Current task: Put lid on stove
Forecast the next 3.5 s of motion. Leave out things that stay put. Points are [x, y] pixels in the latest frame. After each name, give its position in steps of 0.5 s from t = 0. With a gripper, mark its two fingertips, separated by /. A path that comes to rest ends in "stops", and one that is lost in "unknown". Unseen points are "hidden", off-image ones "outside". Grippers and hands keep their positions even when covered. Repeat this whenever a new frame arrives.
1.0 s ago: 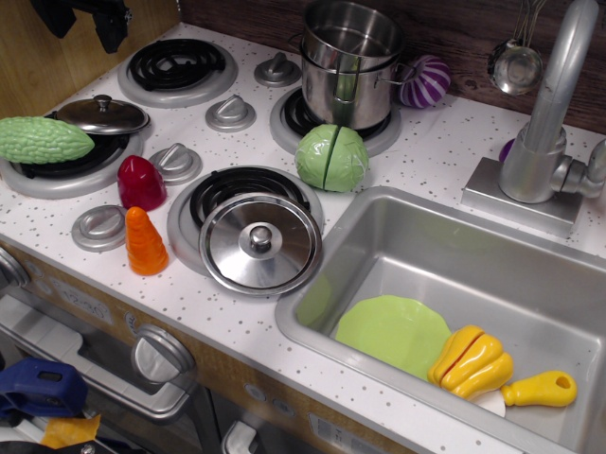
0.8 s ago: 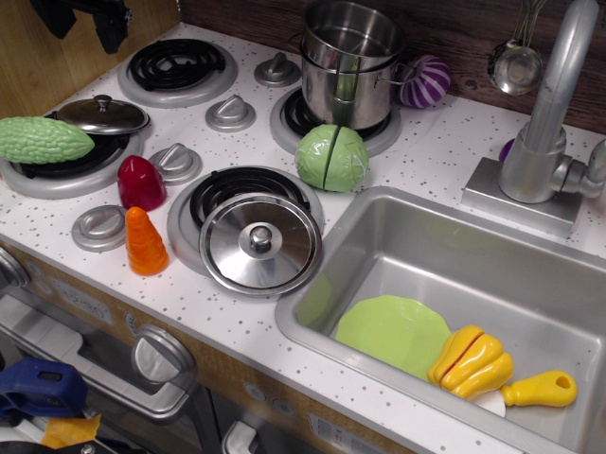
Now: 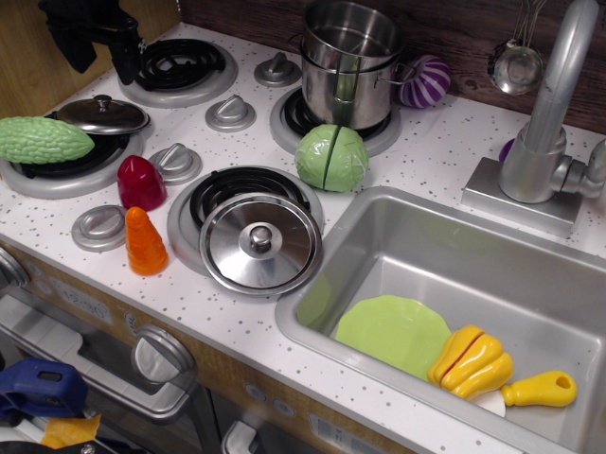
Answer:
small steel pot lid: [102, 115] [102, 115] [102, 115] [103, 116] [109, 119] [108, 117] [100, 79] [109, 61]
black robot gripper: [81, 72]/[128, 84] [78, 84]/[123, 96] [80, 95]/[125, 107] [89, 103]/[128, 115] [101, 108]/[116, 113] [101, 105]/[116, 110] [93, 67]/[108, 72] [102, 49]/[116, 53]

